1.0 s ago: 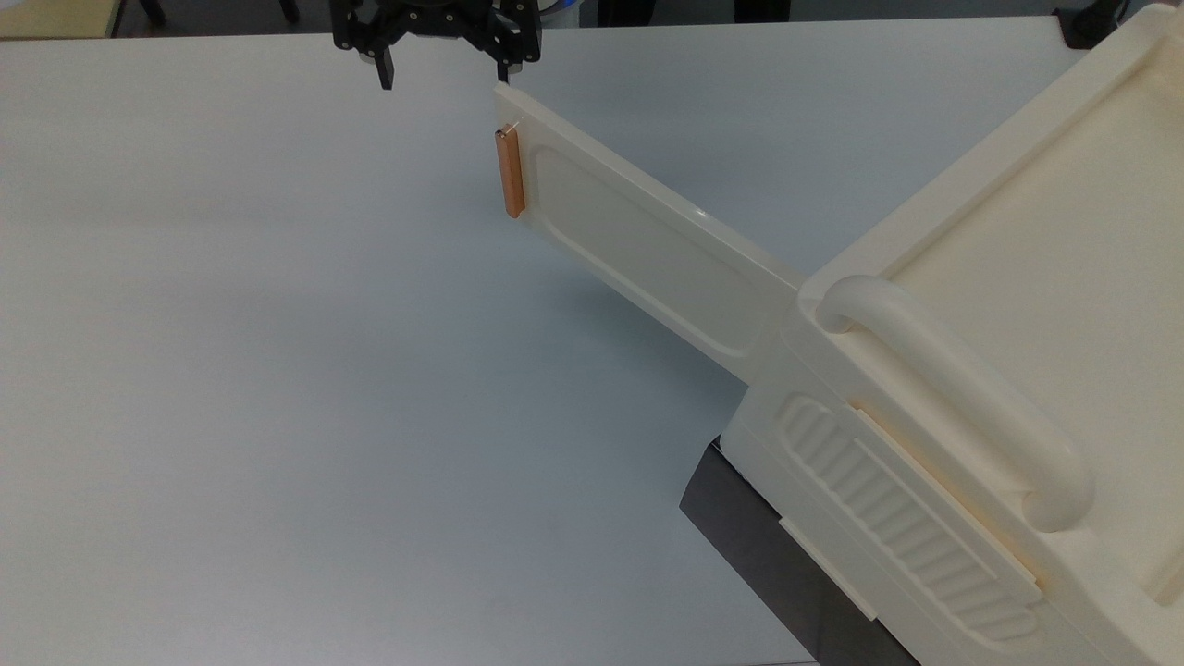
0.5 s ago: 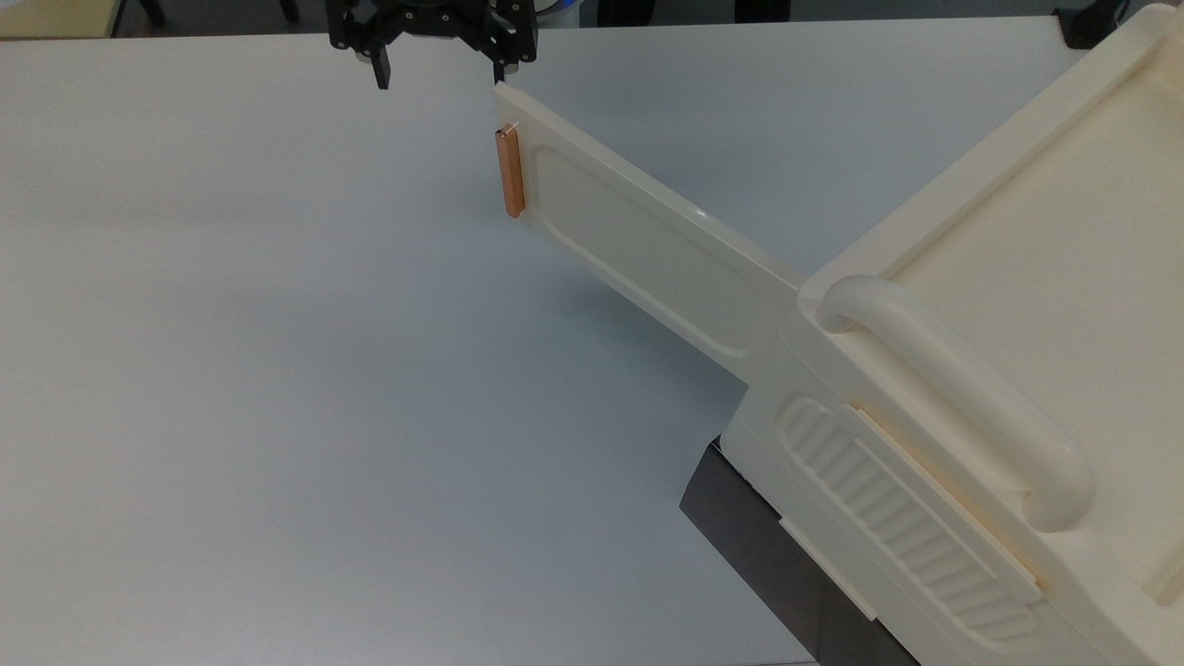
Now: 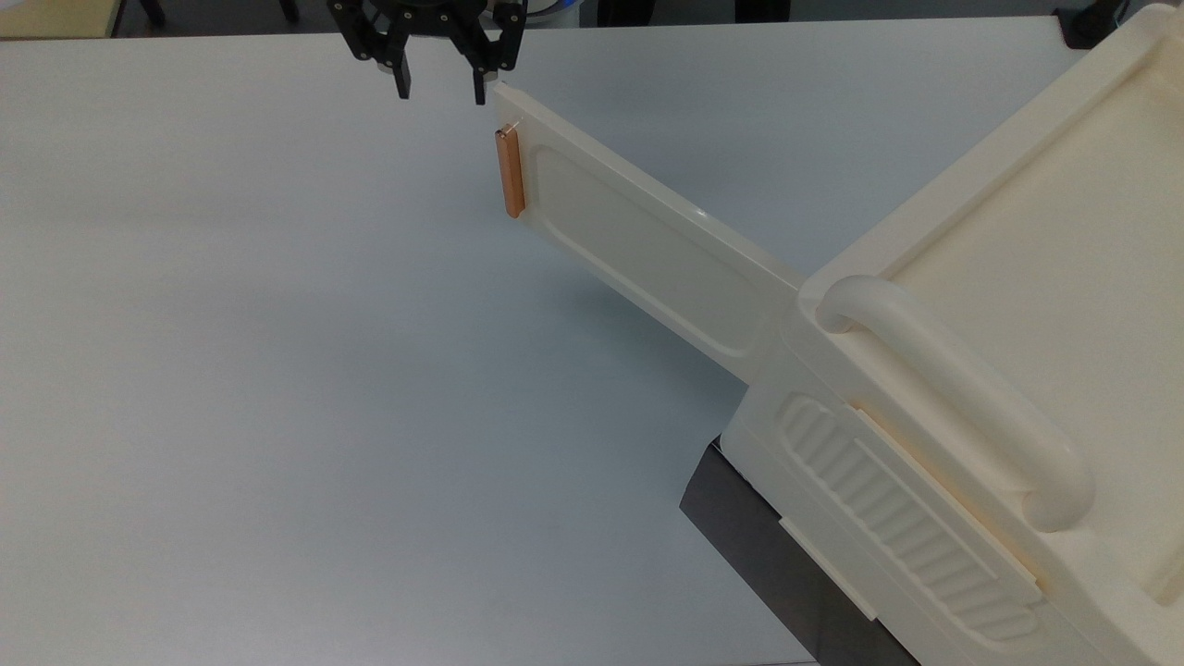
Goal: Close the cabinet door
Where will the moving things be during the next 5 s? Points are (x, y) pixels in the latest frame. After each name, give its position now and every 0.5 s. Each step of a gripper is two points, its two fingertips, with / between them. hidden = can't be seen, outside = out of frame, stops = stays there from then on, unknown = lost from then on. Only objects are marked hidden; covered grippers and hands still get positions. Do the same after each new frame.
white cabinet door with copper handle: (642, 239) (642, 239) (642, 239) (642, 239) (660, 230) (728, 201) (806, 184) (905, 227) hidden hidden hidden
gripper: (409, 92)/(480, 98) (442, 98)/(443, 98) (425, 94)/(427, 94) (416, 112)/(417, 112) (495, 147)/(496, 147) (653, 96)/(654, 96) (742, 92)/(744, 92) (907, 131)/(909, 131) (878, 154)/(879, 154) (639, 128)/(640, 128) (462, 58)/(463, 58)

